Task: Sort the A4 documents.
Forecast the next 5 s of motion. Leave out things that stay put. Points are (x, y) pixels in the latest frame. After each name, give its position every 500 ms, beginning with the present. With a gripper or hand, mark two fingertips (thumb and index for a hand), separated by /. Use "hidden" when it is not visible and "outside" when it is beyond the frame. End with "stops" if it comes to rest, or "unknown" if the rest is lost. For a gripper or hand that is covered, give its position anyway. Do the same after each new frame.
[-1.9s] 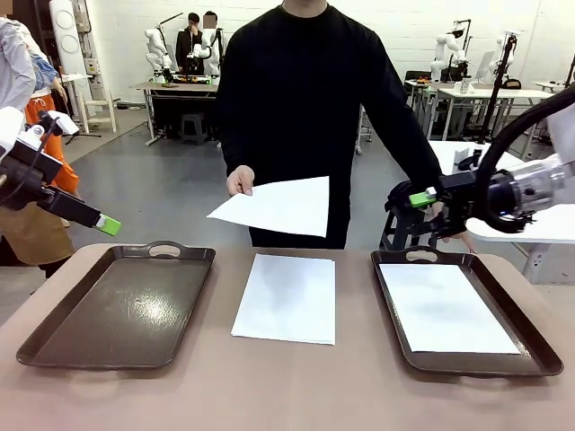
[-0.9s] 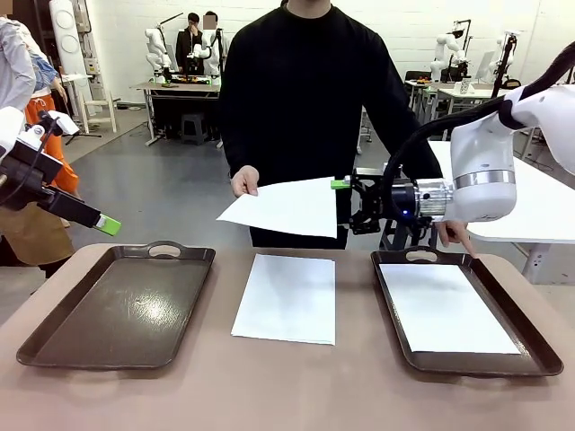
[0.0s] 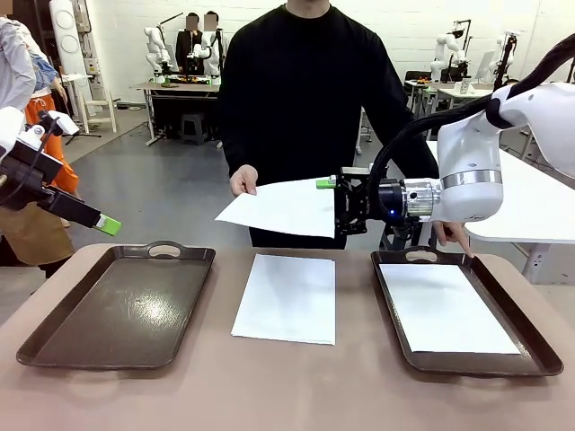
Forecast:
white A4 sheet: (287, 207) (287, 207) (285, 206) (287, 209) (294, 217) (298, 221) (300, 224) (301, 224) (337, 238) (374, 252) (406, 268)
hand on the left: (253, 194)/(244, 196) (253, 193)/(244, 196) (253, 193)/(244, 196) (252, 198)/(247, 201) (250, 212)/(255, 215) (249, 225)/(253, 228) (249, 238)/(245, 241) (251, 242)/(244, 246) stops
robot's right gripper: (315, 219)/(314, 188) (312, 211)/(311, 196) (312, 205)/(312, 204) (312, 205)/(312, 205) (312, 205)/(312, 205) (312, 205)/(312, 205) (312, 205)/(312, 205) (312, 205)/(312, 205) (316, 206)/(316, 205) (379, 226)/(379, 226) (414, 250)/(414, 250)

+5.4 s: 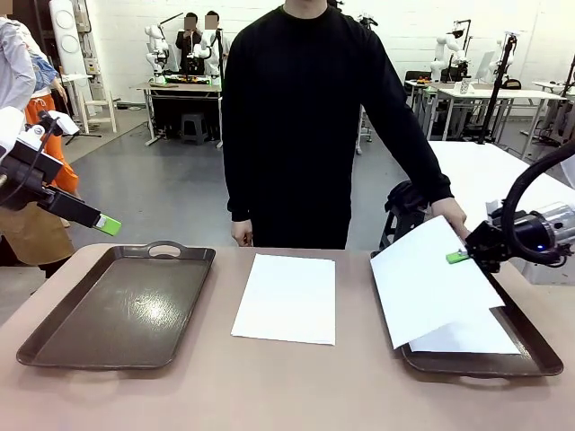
white A4 sheet: (431, 282) (451, 300) (456, 312) (454, 308) (453, 305) (454, 304) (460, 306) stops
hand on the right: (446, 238)/(473, 251) (445, 238)/(472, 251) (443, 239)/(471, 251) (443, 239)/(471, 251) (444, 239)/(471, 251) (444, 239)/(472, 251) (444, 240)/(472, 252) (443, 241)/(470, 254) (423, 241)/(446, 252) (375, 238)/(387, 243) (347, 238)/(352, 239)
robot's right gripper: (445, 262)/(445, 261) (468, 285)/(468, 284) (475, 296)/(475, 295) (472, 290)/(472, 290) (471, 294)/(463, 288) (483, 295)/(467, 285) (505, 294)/(477, 286) (512, 286)/(480, 284) stops

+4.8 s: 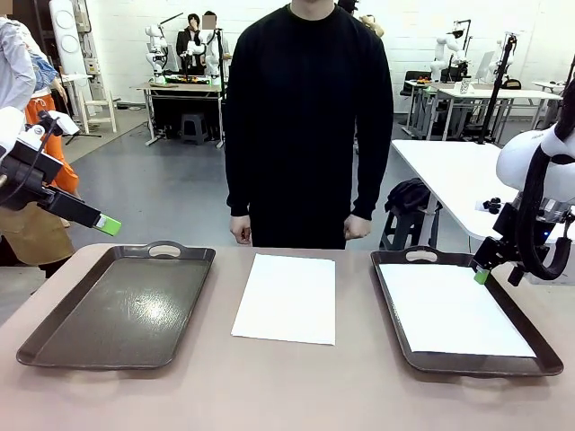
hand on the left: (247, 239)/(243, 243) (248, 239)/(243, 242) (248, 238)/(243, 243) (249, 238)/(243, 243) (249, 238)/(243, 243) (249, 238)/(243, 244) (250, 238)/(244, 244) (251, 239)/(244, 245) (257, 231)/(248, 235) (275, 256)/(251, 262) (266, 255)/(250, 258)
hand on the right: (346, 237)/(352, 238) (348, 239)/(352, 241) (347, 239)/(352, 241) (347, 239)/(351, 241) (346, 239)/(351, 242) (347, 240)/(351, 243) (348, 242)/(352, 245) (349, 242)/(353, 245) (344, 237)/(350, 242) (331, 227)/(339, 228) (331, 227)/(334, 234)
robot's right gripper: (512, 285)/(479, 282) (512, 285)/(479, 282) (506, 257)/(476, 258) (427, 194)/(411, 197) (431, 206)/(426, 215) (448, 210)/(450, 217) stops

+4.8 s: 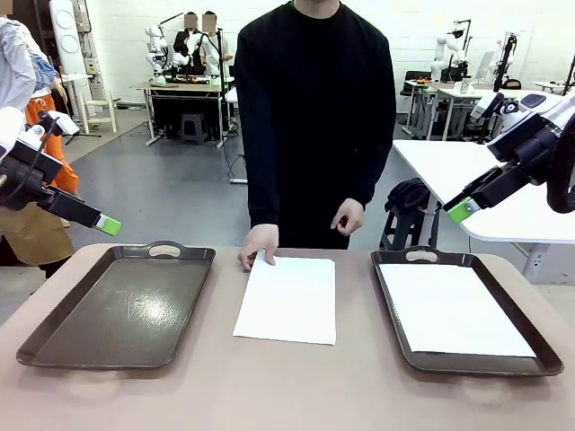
white A4 sheet: (290, 298) (291, 272) (267, 286) (267, 260) (267, 233) (268, 206) (279, 208) (291, 210) (276, 210) (270, 210) (274, 204)
white A4 sheet: (290, 299) (298, 283) (275, 296) stops
hand on the left: (272, 263)/(251, 266) (257, 242)/(250, 247) (239, 242)/(233, 251) (241, 228)/(235, 236) (244, 214)/(238, 222) (246, 199)/(241, 207) (248, 202)/(241, 205) (249, 204)/(241, 203) (237, 203)/(227, 203) (233, 203)/(224, 202) (243, 197)/(233, 195)
hand on the right: (332, 227)/(340, 229) (328, 226)/(326, 242) (321, 243)/(332, 262) (321, 228)/(325, 240) (321, 212)/(318, 218) (322, 197)/(312, 197) (328, 200)/(323, 204) (334, 203)/(334, 212) (432, 240)/(464, 250) (431, 242)/(464, 252) (447, 241)/(478, 254)

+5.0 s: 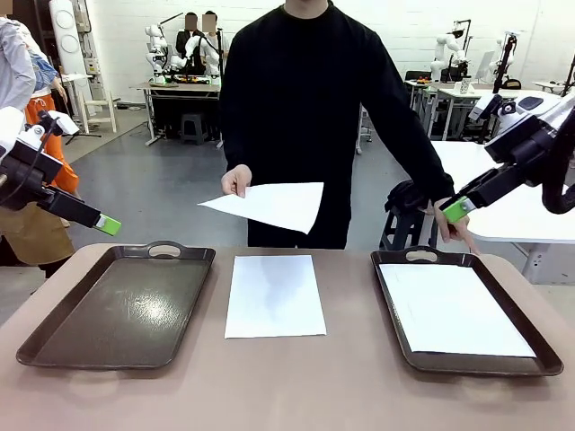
white A4 sheet: (274, 204) (273, 200) (274, 198) (282, 203) (288, 206) (291, 206) (291, 205) (290, 205) (289, 206) (286, 211) (289, 222)
hand on the left: (243, 197)/(233, 195) (243, 193)/(233, 192) (244, 191)/(234, 190) (249, 193)/(239, 194) (253, 195)/(244, 196) (255, 194)/(247, 196) (255, 193)/(246, 196) (254, 194)/(246, 196) (254, 195)/(245, 197) (253, 193)/(245, 198) (247, 201)/(248, 208)
hand on the right: (447, 241)/(478, 254) (444, 242)/(476, 254) (443, 242)/(475, 254) (446, 242)/(477, 256) (449, 243)/(480, 257) (450, 243)/(481, 257) (449, 243)/(482, 257) (448, 244)/(479, 257) (438, 246)/(466, 261) (432, 247)/(460, 263) (433, 246)/(461, 261)
robot's right gripper: (444, 213)/(446, 217) (396, 221)/(396, 206) (364, 235)/(368, 204) (345, 231)/(349, 196) (333, 235)/(332, 200) (322, 226)/(322, 193) (315, 216)/(316, 197) (316, 209)/(316, 207) stops

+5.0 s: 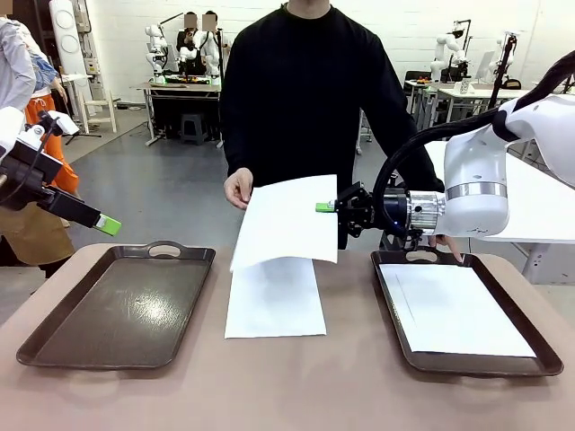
white A4 sheet: (289, 222) (301, 226) (313, 229) (337, 230) (401, 249) (425, 264) (424, 284) (436, 301) (454, 294) (457, 299) (459, 304)
hand on the left: (247, 201)/(248, 208) (249, 224)/(246, 229) (251, 242)/(245, 246) stops
hand on the right: (433, 246)/(461, 261) (434, 246)/(462, 262) (435, 246)/(464, 262) (436, 246)/(464, 262) (437, 245)/(466, 260) (439, 244)/(468, 260) (439, 244)/(468, 260) stops
robot's right gripper: (316, 209)/(316, 209) (316, 209)/(316, 209) (316, 209)/(316, 209) (341, 204)/(341, 204) (425, 223)/(425, 222) (425, 240)/(425, 239) (439, 265)/(439, 264) (460, 284)/(460, 284) (469, 278)/(469, 277) (472, 294)/(472, 294) (475, 295)/(472, 293)

